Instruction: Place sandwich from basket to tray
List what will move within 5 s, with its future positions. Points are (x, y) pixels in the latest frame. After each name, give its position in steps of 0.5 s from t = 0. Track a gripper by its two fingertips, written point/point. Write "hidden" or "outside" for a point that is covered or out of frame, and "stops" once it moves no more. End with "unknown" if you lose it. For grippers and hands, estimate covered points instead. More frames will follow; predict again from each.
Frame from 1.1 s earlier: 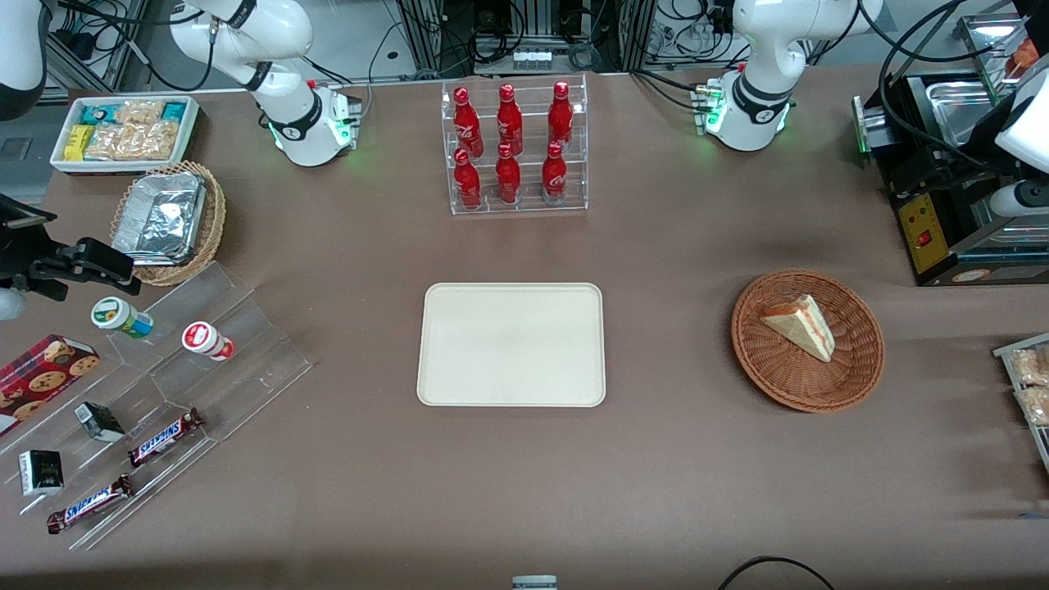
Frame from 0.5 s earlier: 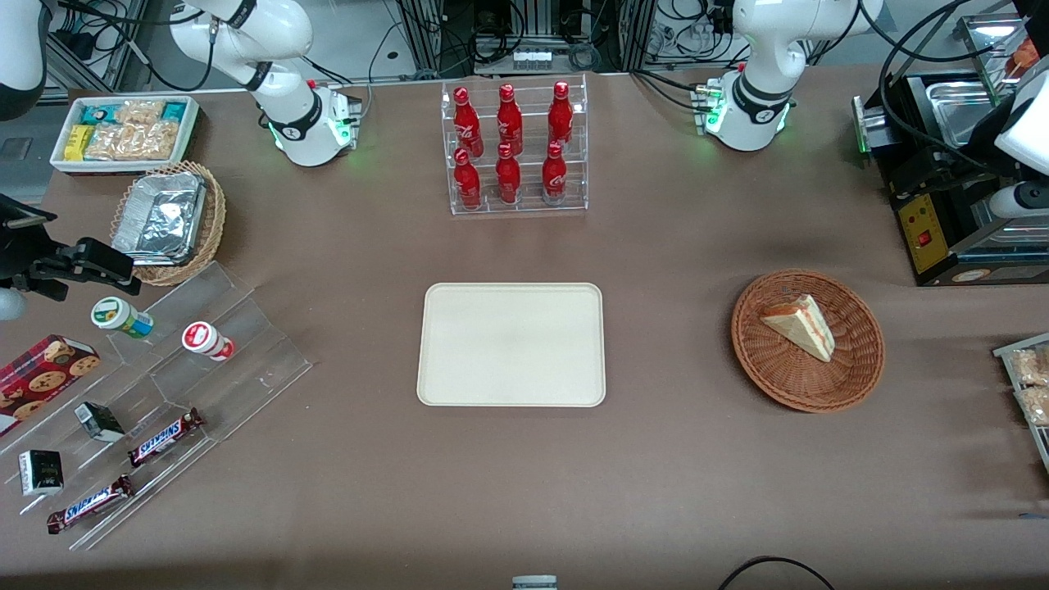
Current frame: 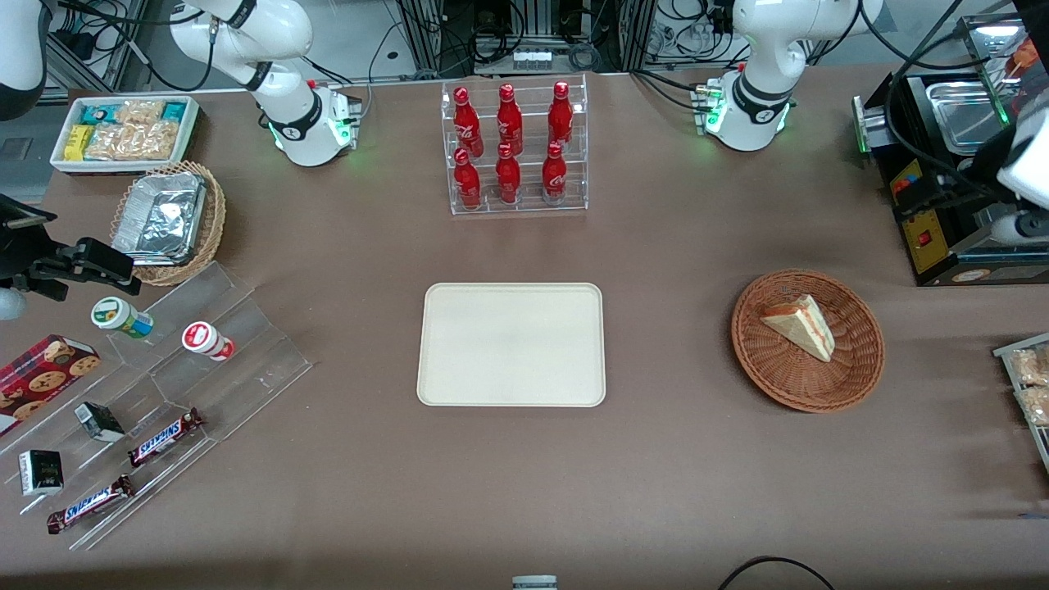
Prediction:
triangular sandwich: (800, 326) (800, 326) (800, 326) (800, 326) (800, 326) (800, 326) (796, 326) (784, 326) (738, 340) hidden hidden
gripper: (899, 217)/(965, 208) (913, 256)/(965, 230) (883, 315)/(919, 282) (852, 327)/(871, 289) (817, 334)/(832, 296) (800, 343)/(815, 307) (792, 338)/(802, 314) (777, 329)/(788, 314) (738, 347)/(752, 334) (627, 347)/(643, 340) (553, 338)/(569, 335)

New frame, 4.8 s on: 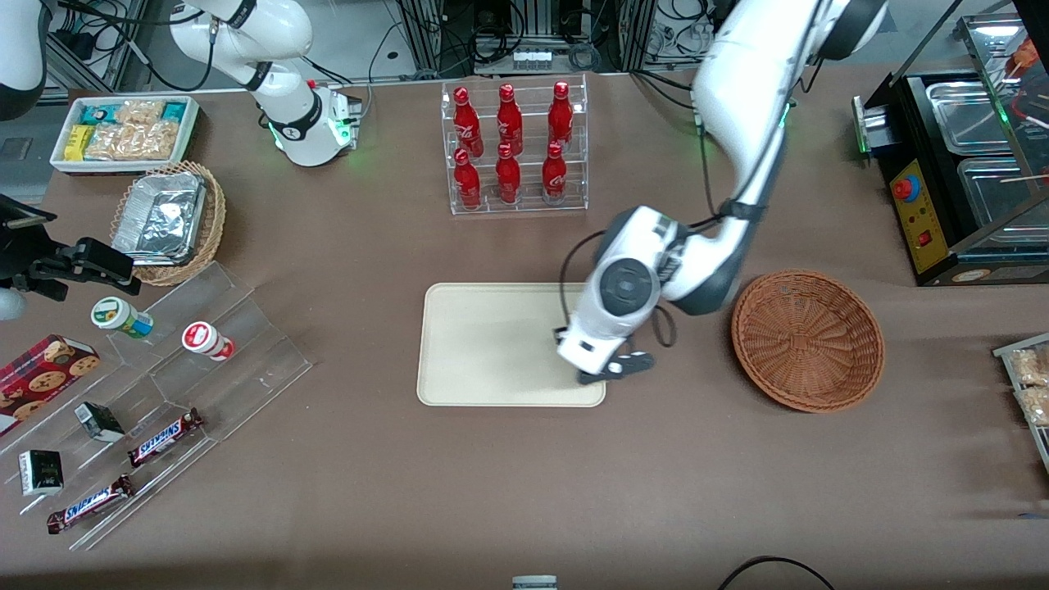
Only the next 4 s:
gripper: (580, 341)/(596, 336) (550, 341)/(565, 340) (548, 342)/(566, 340) (542, 348)/(582, 344) (643, 374)/(693, 357) (744, 360)/(794, 337) (837, 291)/(893, 271) (875, 228)/(941, 216) (862, 222)/(930, 215)

